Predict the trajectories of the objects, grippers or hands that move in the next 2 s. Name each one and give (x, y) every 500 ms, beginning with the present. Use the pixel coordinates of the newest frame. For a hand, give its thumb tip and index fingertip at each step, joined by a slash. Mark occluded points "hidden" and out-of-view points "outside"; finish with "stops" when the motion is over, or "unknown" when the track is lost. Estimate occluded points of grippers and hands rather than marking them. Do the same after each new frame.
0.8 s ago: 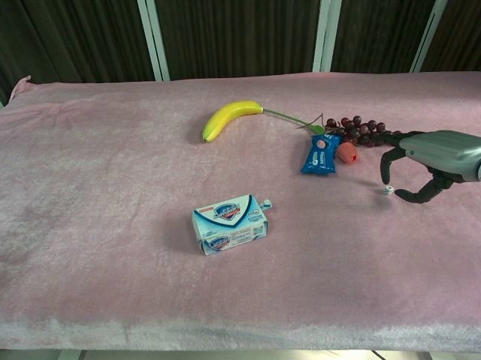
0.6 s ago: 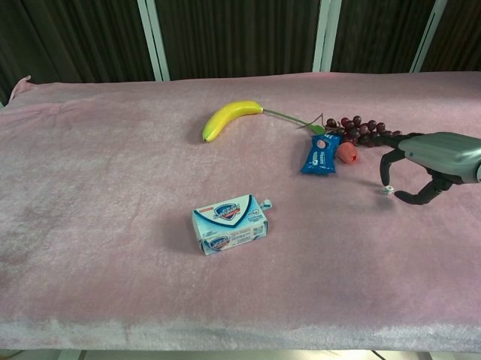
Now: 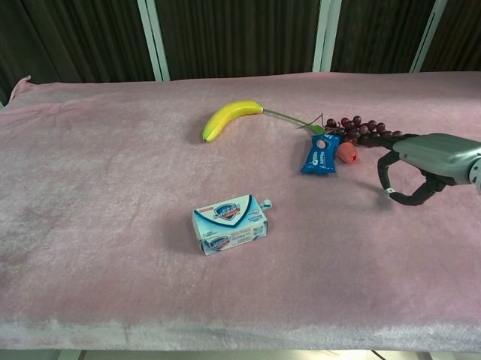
small white die: (389, 191) (366, 146) (334, 151) (274, 259) (260, 272)
five-fingered robot hand: (391, 195)/(387, 187) (368, 150)/(362, 140) (348, 124)/(321, 73) (417, 127)/(390, 29) outside

